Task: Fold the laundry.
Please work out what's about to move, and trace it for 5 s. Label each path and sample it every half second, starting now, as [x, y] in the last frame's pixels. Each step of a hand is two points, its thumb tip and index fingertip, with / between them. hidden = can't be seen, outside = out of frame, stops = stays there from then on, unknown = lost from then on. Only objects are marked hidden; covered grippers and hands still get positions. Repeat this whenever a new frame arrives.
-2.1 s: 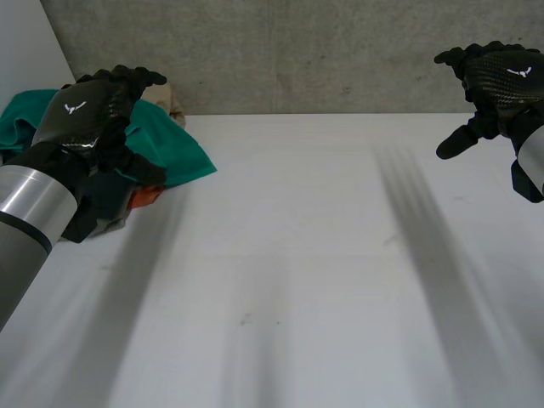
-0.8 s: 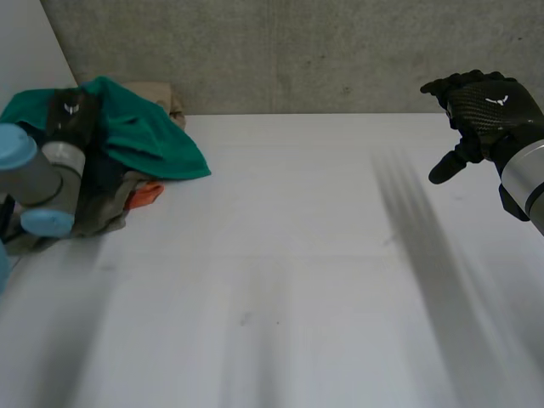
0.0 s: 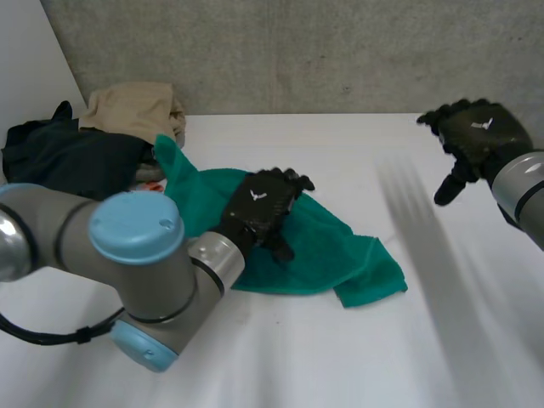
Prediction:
green towel: [272, 234] [272, 225] [271, 215] [273, 160] [295, 105] [305, 129] [312, 173] [319, 194] [280, 161] [265, 157] [314, 202]
left robot hand: [290, 258]/[312, 188] [235, 274]/[252, 199] [182, 290]/[194, 211] [164, 200]/[175, 149] [127, 40]/[135, 25] [133, 77]/[143, 63] [151, 163]/[163, 141] [173, 177]/[186, 156] [177, 75]/[188, 51] [156, 76]/[159, 56] [119, 187]/[136, 166]
right robot hand: [438, 201]/[419, 121] [391, 183]/[374, 135] [346, 162]/[331, 144] [377, 85]/[367, 66] [445, 25]/[440, 11] [453, 99]/[445, 76] [444, 207]/[434, 171] [413, 257]/[396, 192] [325, 232]/[341, 171] [453, 178]/[451, 165] [542, 132]/[542, 106]

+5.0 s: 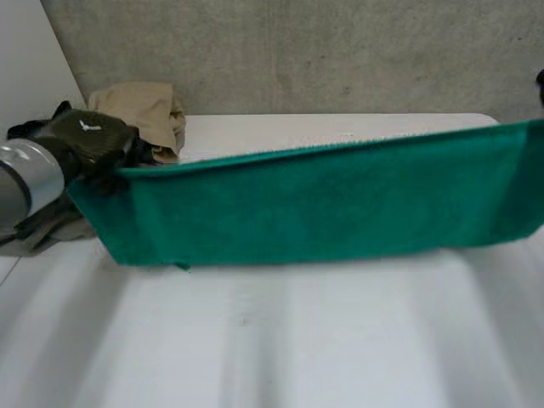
green towel: [314, 202] [322, 136] [326, 141] [323, 253] [335, 246] [347, 238] [351, 233] [319, 237] [331, 242] [305, 247] [298, 249]
left robot hand: [119, 187]/[136, 166] [141, 138]/[151, 118] [154, 154]/[166, 131] [153, 268]/[180, 234] [160, 250]/[185, 201] [166, 231]/[190, 168] [174, 217]/[196, 141] [186, 218]/[210, 138] [214, 228]/[242, 149] [242, 222]/[269, 140] [272, 240]/[287, 162]
right robot hand: [542, 132]/[542, 106] [509, 109]/[504, 89] [500, 140]/[490, 124] [529, 249]/[514, 238] [533, 241]/[523, 227] [537, 233]/[532, 217] [500, 231]/[497, 212] [299, 255]/[288, 232] [395, 252]/[378, 223] [342, 226]/[323, 174] [340, 248]/[322, 177]

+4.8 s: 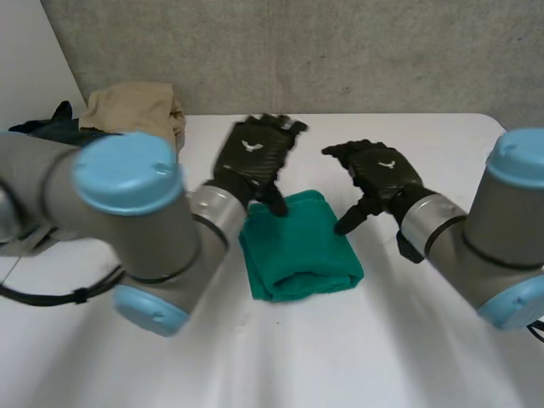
green towel: [298, 248] [298, 249] [343, 220] [388, 191] [430, 174] [464, 176] [499, 178] [513, 178] stops
dark navy shorts: [72, 167] [72, 167] [72, 167] [72, 167] [72, 167] [72, 167] [72, 167] [90, 173] [121, 183] [151, 194] [195, 172]
left robot hand: [281, 212]/[305, 127] [258, 280]/[260, 214] [279, 265]/[307, 189] [300, 250]/[354, 163] [278, 229]/[337, 142] [190, 196]/[226, 128] [103, 164]/[114, 114] [79, 156]/[82, 115] [97, 164]/[103, 124] [115, 173]/[123, 134] [175, 99]/[185, 69]
right robot hand: [338, 230]/[324, 151] [342, 275]/[319, 217] [386, 231]/[371, 186] [431, 188]/[423, 155] [446, 173]/[437, 141] [417, 201]/[393, 155] [389, 229]/[348, 169] [389, 241]/[347, 173] [409, 242]/[375, 171] [429, 242]/[402, 169] [435, 245]/[411, 172]

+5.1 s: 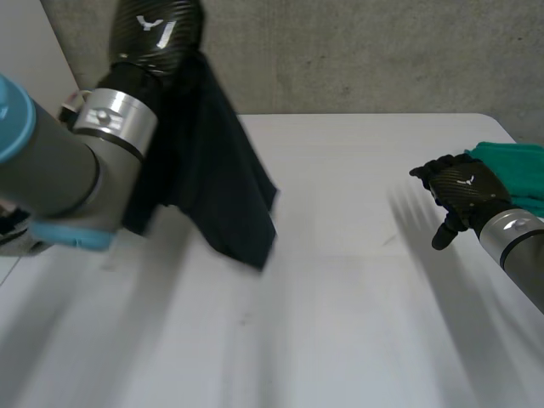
dark navy shorts: [204, 166] [304, 285] [279, 280] [274, 279] [274, 279] [275, 279] [249, 230] [298, 241] [290, 222] [272, 174] [276, 155]
left robot hand: [189, 81]/[199, 53] [308, 247]/[336, 186] [201, 271]/[229, 222] [184, 212]/[201, 136] [173, 284]/[204, 235] [186, 267]/[210, 240] [235, 176]/[252, 152] [290, 249]/[320, 208] [202, 197]/[229, 143] [196, 126]/[208, 100] [178, 106]/[192, 81]
right robot hand: [436, 246]/[411, 173] [437, 241]/[412, 168] [433, 248]/[407, 175] [432, 252]/[406, 178] [432, 254]/[405, 182] [434, 259]/[405, 188] [441, 242]/[413, 168] [428, 266]/[398, 189] [399, 272]/[369, 206] [395, 170]/[376, 140] [406, 47]/[387, 24]

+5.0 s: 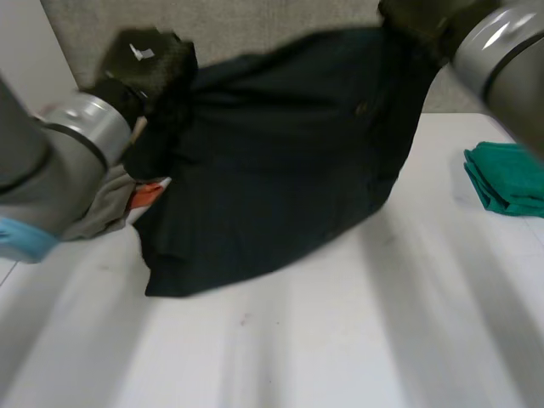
dark navy shorts: [276, 155] [259, 44] [268, 201] [268, 206] [273, 165] [300, 169] [312, 199] [320, 232] [327, 266] [342, 238] [348, 226]
left robot hand: [178, 106]/[192, 81] [170, 4]/[176, 0] [181, 264]/[201, 212] [195, 235]/[211, 200] [147, 138]/[163, 115] [174, 107]/[184, 88] [196, 143]/[208, 120] [212, 190]/[227, 165] [228, 238]/[246, 209] [255, 186]/[280, 128] [262, 189]/[290, 116]
right robot hand: [406, 47]/[387, 24] [400, 0]/[393, 0] [374, 252]/[355, 223] [375, 263]/[355, 229] [413, 157]/[396, 132] [412, 114]/[398, 93] [419, 153]/[404, 133] [430, 209]/[414, 188] [442, 265]/[424, 244] [446, 228]/[425, 175] [434, 287]/[425, 234]

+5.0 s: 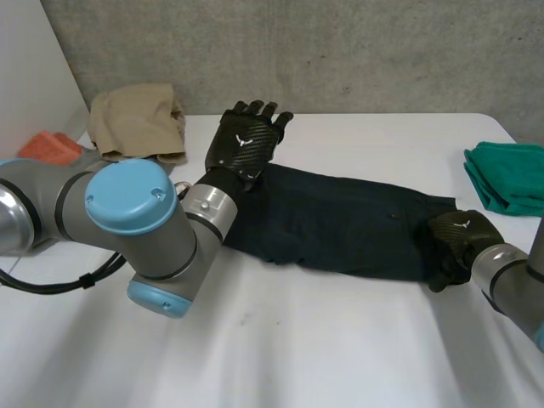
dark navy shorts: [348, 226] [377, 225] [347, 239] [347, 239] [347, 239] [365, 217] [455, 108] [504, 121] [512, 160] stops
left robot hand: [262, 189]/[290, 116] [261, 198]/[286, 112] [292, 161]/[320, 63] [326, 213]/[354, 154] [311, 222]/[350, 152] [347, 215]/[415, 106] [349, 184]/[416, 62] [348, 189]/[410, 72] [290, 188]/[337, 90] [195, 169]/[223, 90] [119, 154]/[131, 90]
right robot hand: [434, 287]/[425, 234] [361, 212]/[348, 183] [380, 200]/[359, 117] [411, 233]/[387, 167] [408, 260]/[380, 196] [392, 275]/[373, 214] [501, 133]/[495, 95] outside outside outside [416, 222]/[382, 154]

